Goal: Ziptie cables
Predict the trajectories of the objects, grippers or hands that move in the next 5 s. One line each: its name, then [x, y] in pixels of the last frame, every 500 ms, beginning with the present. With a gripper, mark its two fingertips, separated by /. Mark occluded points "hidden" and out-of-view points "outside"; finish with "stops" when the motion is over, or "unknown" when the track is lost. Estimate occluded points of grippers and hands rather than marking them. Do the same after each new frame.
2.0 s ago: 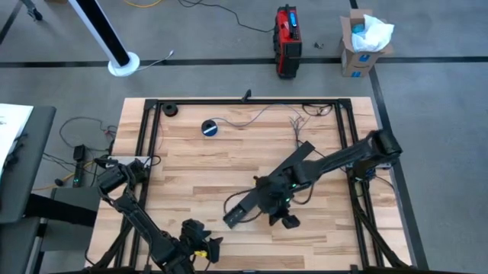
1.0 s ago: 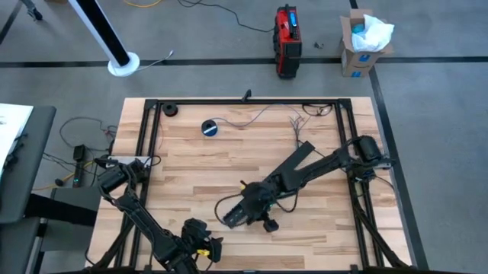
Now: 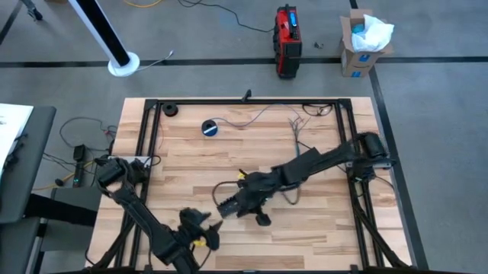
black cable duct cover: [277, 177] [276, 177] [277, 176] [278, 175] [277, 172] [274, 166] stops
black slotted cable duct: [260, 187] [260, 187] [261, 187] [262, 186] [261, 183] [261, 178] stops
bundle of colored wires: [297, 141] [297, 141] [297, 141] [297, 140] [299, 137] [300, 133] stops
left gripper: [223, 220]/[211, 213] [233, 213]/[223, 200] [236, 210]/[228, 198] [237, 208]/[230, 196] [238, 203]/[230, 192] stops
right gripper: [231, 207]/[228, 202] [268, 176]/[265, 172] [274, 189]/[273, 187] [274, 194]/[274, 191] [273, 195]/[273, 193] [265, 197]/[264, 195] [248, 196]/[246, 192] [244, 190]/[241, 183] [241, 191]/[238, 186] [238, 192]/[235, 187] [235, 194]/[232, 189]

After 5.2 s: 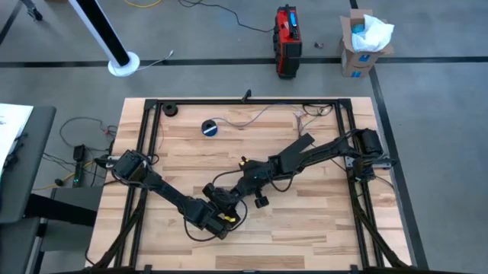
black cable duct cover: [274, 165] [275, 167] [276, 170] [277, 173] [279, 175] [282, 181] [288, 190] [293, 193] stops
black slotted cable duct: [260, 177] [261, 178] [262, 181] [263, 182] [264, 184] [266, 189] [270, 195] [275, 198] stops
bundle of colored wires: [300, 132] [300, 132] [299, 134] [298, 138] [297, 141] [296, 149] [299, 162] [300, 165] stops
left gripper: [239, 200]/[232, 190] [240, 200]/[232, 190] [241, 201]/[233, 190] [241, 202]/[234, 191] [241, 203]/[234, 191] [242, 204]/[237, 193] [245, 206]/[242, 194] [250, 210]/[247, 197] stops
right gripper: [234, 194]/[231, 190] [242, 190]/[238, 185] [246, 190]/[242, 184] [244, 194]/[241, 189] [248, 193]/[244, 188] [246, 195]/[243, 190] [250, 200]/[247, 194] [252, 204]/[249, 198] stops

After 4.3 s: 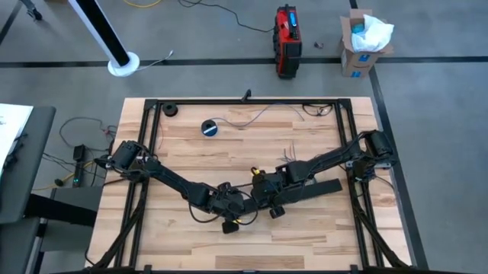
bundle of colored wires: [300, 167] [300, 167] [300, 167] [300, 166] [301, 167] [304, 171] [304, 172] [304, 172] [305, 171] [308, 176] [309, 175]
left gripper: [251, 210]/[248, 198] [251, 210]/[248, 198] [252, 209]/[249, 197] [252, 208]/[249, 196] [252, 208]/[250, 195] [252, 209]/[251, 196] [252, 209]/[251, 196] [252, 208]/[252, 194] [253, 204]/[254, 191] [255, 205]/[256, 192] [257, 204]/[258, 191]
right gripper: [251, 205]/[249, 199] [251, 204]/[249, 199] [251, 204]/[249, 199] [248, 203]/[246, 198] [251, 202]/[250, 196] [265, 202]/[262, 197] [267, 205]/[264, 200] [261, 202]/[259, 197] [260, 198]/[258, 193] [269, 201]/[267, 196] [266, 202]/[264, 198]

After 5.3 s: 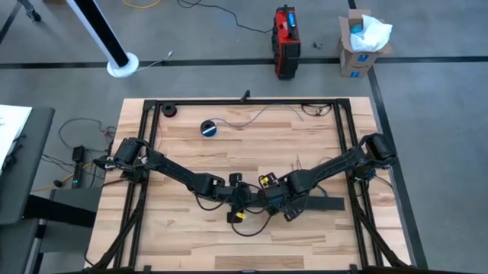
black cable duct cover: [294, 202] [287, 205] [286, 206] [285, 205] [285, 205] [284, 204] [282, 205] [277, 200] [273, 195] stops
black slotted cable duct: [281, 202] [274, 208] [273, 209] [272, 208] [271, 208] [271, 208] [270, 208] [271, 202] [272, 196] stops
bundle of colored wires: [308, 177] [303, 179] [301, 178] [300, 176] [300, 174] [299, 173] [301, 174] [301, 171] stops
left gripper: [255, 206]/[256, 193] [248, 213]/[247, 200] [236, 215]/[235, 202] [239, 215]/[238, 203] [242, 216]/[241, 204] [245, 217]/[243, 204] [245, 216]/[244, 202] [247, 210]/[246, 197] [248, 205]/[247, 192] stops
right gripper: [261, 206]/[258, 202] [255, 209]/[253, 204] [255, 209]/[252, 205] [254, 210]/[252, 205] [254, 210]/[252, 205] [254, 210]/[251, 205] [252, 208]/[249, 204] [246, 204]/[244, 200] stops

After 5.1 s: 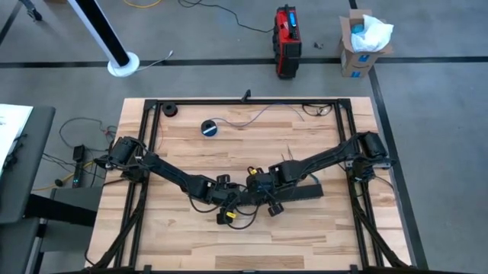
black cable duct cover: [274, 196] [272, 196] [271, 201] [273, 198] [272, 200] [272, 202] [273, 202] [272, 202] [271, 201] [269, 203] [267, 206]
black slotted cable duct: [272, 197] [272, 197] [271, 202] [273, 200] [272, 201] [272, 204] [273, 204] [272, 203] [271, 203] [269, 204] [267, 207]
bundle of colored wires: [300, 167] [301, 167] [301, 172] [301, 171] [301, 170] [301, 172] [303, 176] stops
left gripper: [248, 205]/[246, 193] [248, 205]/[246, 193] [242, 209]/[242, 196] [237, 205]/[237, 193] [233, 204]/[233, 193] [233, 205]/[233, 195] [238, 206]/[239, 195] [240, 207]/[241, 195] [239, 206]/[239, 194] [234, 206]/[236, 194] [229, 208]/[231, 195]
right gripper: [246, 201]/[244, 196] [244, 201]/[242, 196] [262, 196]/[260, 190] [273, 190]/[271, 186] [276, 189]/[274, 186] [277, 194]/[276, 189] [284, 204]/[284, 193] [285, 207]/[285, 194] [281, 207]/[281, 194] [276, 209]/[277, 196] [272, 212]/[273, 199]

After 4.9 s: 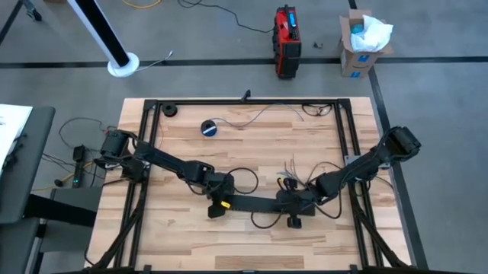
bundle of colored wires: [300, 179] [299, 177] [298, 173] [298, 165] stops
left gripper: [230, 207]/[232, 195] [226, 211]/[227, 199] [221, 211]/[221, 199] [210, 203]/[209, 189] [187, 169]/[182, 157] [185, 178]/[184, 169] [181, 213]/[189, 196] [176, 217]/[184, 200] [149, 218]/[164, 205] [160, 219]/[173, 204] [165, 215]/[178, 200]
right gripper: [272, 212]/[273, 199] [271, 212]/[271, 199] [271, 208]/[269, 196] [288, 196]/[286, 188] [310, 175]/[309, 172] [319, 181]/[318, 178] [315, 184]/[314, 181] [316, 187]/[316, 184] [317, 181]/[316, 178] stops

